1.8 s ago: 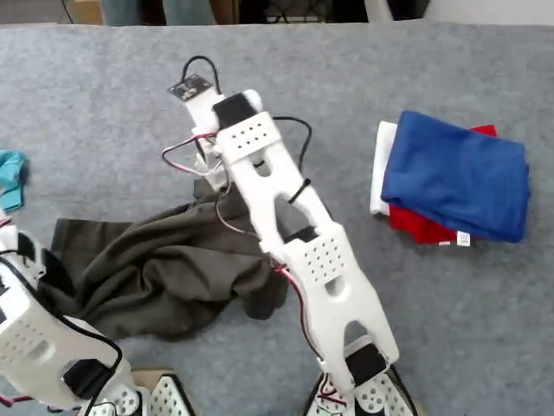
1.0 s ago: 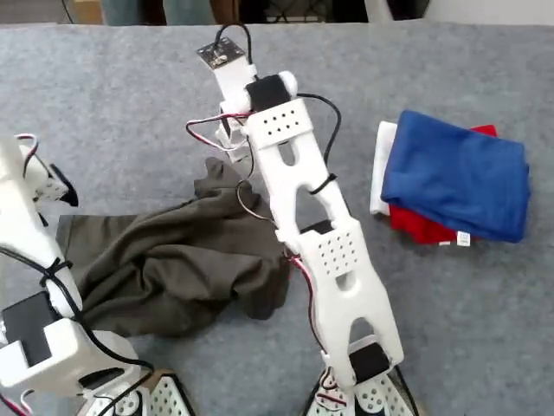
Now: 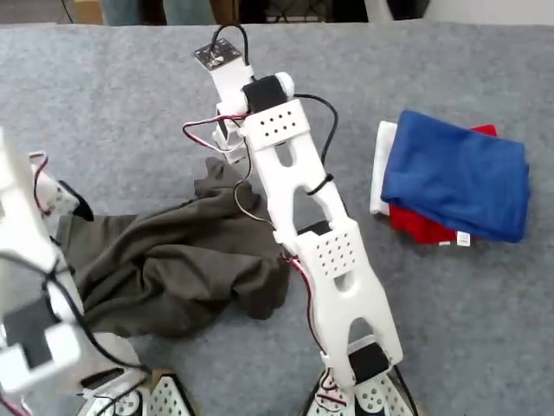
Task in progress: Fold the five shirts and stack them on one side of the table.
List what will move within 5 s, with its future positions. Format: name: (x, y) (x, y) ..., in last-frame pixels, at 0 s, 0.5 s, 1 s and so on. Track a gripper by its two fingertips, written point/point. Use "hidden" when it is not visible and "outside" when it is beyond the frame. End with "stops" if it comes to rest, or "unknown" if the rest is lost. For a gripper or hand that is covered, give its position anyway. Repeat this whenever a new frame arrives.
dark olive printed T-shirt: (173, 262) (173, 262) (173, 262) (174, 263) (166, 263) (146, 263) (140, 280) (156, 285) (177, 286) stops
left gripper: (92, 220)/(54, 248) (87, 211)/(55, 241) (80, 197)/(53, 232) (76, 211)/(61, 230) (74, 224)/(68, 231) outside outside outside (21, 299)/(16, 303) stops
right gripper: (235, 179)/(260, 172) (232, 181)/(255, 174) (230, 182)/(253, 175) (232, 182)/(247, 177) (231, 180)/(242, 176) (224, 174)/(242, 169) (196, 228)/(214, 220) (224, 249)/(240, 242) (265, 261)/(279, 255) (256, 253)/(271, 248) (233, 241)/(251, 234)

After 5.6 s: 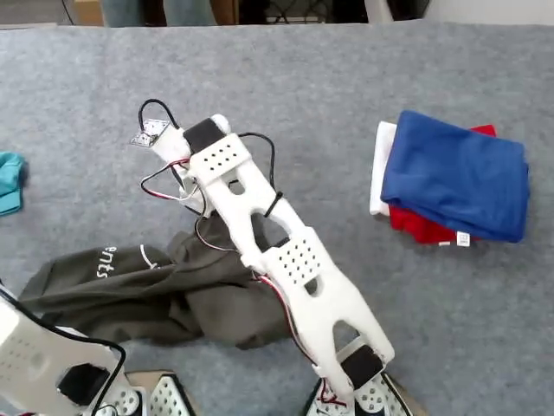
dark olive printed T-shirt: (173, 287) (173, 287) (173, 287) (164, 263) (160, 182) (316, 191) (281, 243) (173, 160) (176, 150) (186, 165) (199, 198)
left gripper: (14, 300)/(9, 304) (14, 300)/(9, 304) (14, 300)/(9, 304) outside outside outside (4, 277)/(0, 283) (2, 139)/(0, 144) (14, 104)/(9, 108) (40, 132)/(34, 135) (76, 201)/(69, 205)
right gripper: (206, 225)/(227, 218) (211, 227)/(225, 222) (216, 229)/(222, 225) (218, 170)/(225, 166) (294, 35)/(306, 31) (532, 43)/(547, 40) (441, 28)/(461, 26) outside (279, 9)/(287, 5) (285, 61)/(293, 58) (295, 149)/(302, 146)

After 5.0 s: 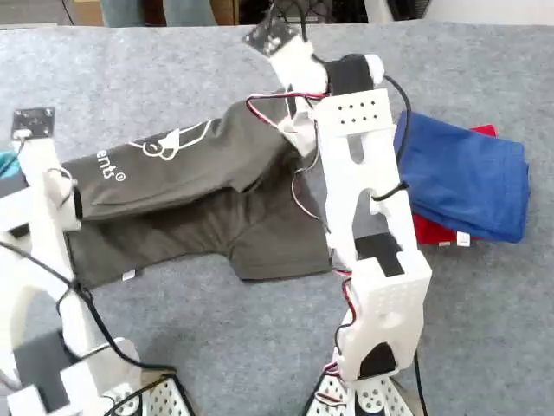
dark olive printed T-shirt: (199, 198) (197, 203) (190, 209) stops
left gripper: (76, 201)/(69, 205) (72, 239)/(65, 242) (72, 262)/(65, 266) (83, 275)/(74, 279) (79, 283)/(66, 286) (39, 250)/(25, 257) (27, 217)/(16, 226) (51, 204)/(43, 211) (62, 197)/(53, 203) (54, 199)/(38, 207) (48, 205)/(28, 214)
right gripper: (295, 149)/(302, 146) (306, 199)/(312, 195) (316, 232)/(323, 229) (321, 240)/(329, 236) (322, 247)/(334, 241) (319, 218)/(338, 209) (307, 184)/(328, 175) (290, 162)/(308, 156) (283, 147)/(298, 142) (289, 144)/(303, 139) (294, 140)/(307, 136)

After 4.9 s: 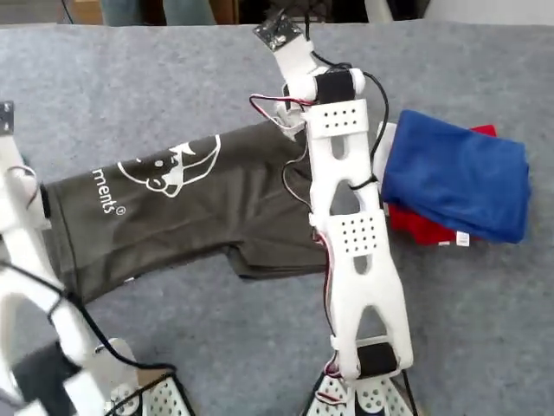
left gripper: (47, 201)/(26, 210) (54, 221)/(36, 229) (48, 237)/(31, 246) (48, 263)/(31, 272) (46, 283)/(29, 292) stops
right gripper: (294, 140)/(306, 136) (294, 140)/(310, 135) (296, 123)/(317, 118) (296, 215)/(312, 199) (279, 279)/(291, 258) (279, 280)/(290, 260) (279, 281)/(289, 261) (280, 277)/(286, 265) (276, 255)/(280, 248) (274, 225)/(278, 218) (275, 196)/(279, 190)

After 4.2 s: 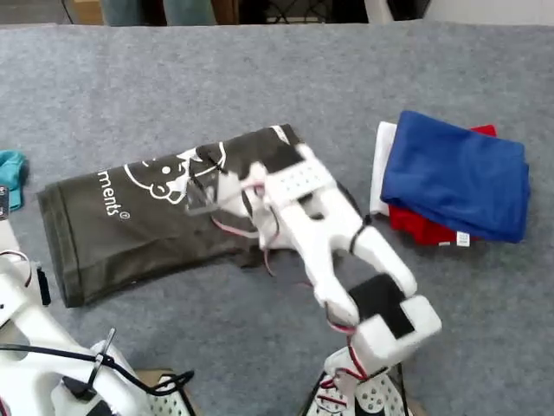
left gripper: (46, 283)/(29, 292) (46, 284)/(29, 293) (47, 285)/(29, 293) (46, 285)/(29, 294) (43, 284)/(24, 294) (40, 283)/(20, 295) (55, 272)/(33, 287) (73, 260)/(50, 278) (78, 255)/(56, 273) (80, 252)/(59, 269) (82, 248)/(62, 266)
right gripper: (274, 243)/(277, 236) (274, 214)/(279, 207) (275, 184)/(280, 178) (276, 162)/(283, 155) (280, 165)/(290, 156) (285, 168)/(298, 156) (284, 165)/(299, 153) (283, 160)/(299, 148) stops

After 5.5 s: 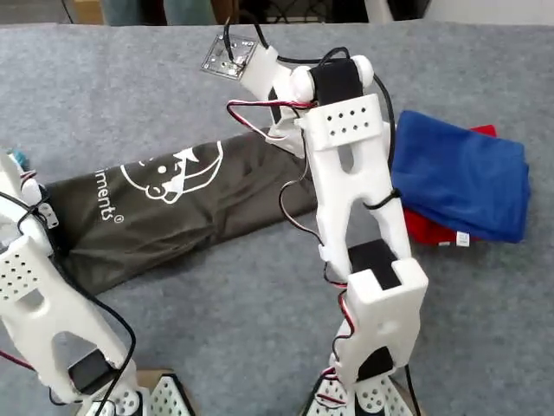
dark olive printed T-shirt: (174, 206) (151, 208) (177, 201) (201, 196) (218, 192) (223, 191) stops
left gripper: (66, 248)/(59, 254) (29, 232)/(22, 238) (119, 192)/(113, 194) (202, 175)/(194, 176) (263, 165)/(253, 165) (273, 137)/(253, 138) (188, 103)/(156, 109) (76, 151)/(46, 160) (61, 204)/(35, 215) (48, 210)/(24, 224) (46, 213)/(23, 227)
right gripper: (282, 158)/(299, 146) (290, 123)/(313, 106) (403, 108)/(433, 87) (437, 125)/(465, 106) (456, 133)/(484, 116) (436, 128)/(463, 110) (332, 142)/(357, 125) (223, 180)/(245, 165) (239, 175)/(259, 162) (267, 140)/(282, 130) (241, 164)/(259, 152)

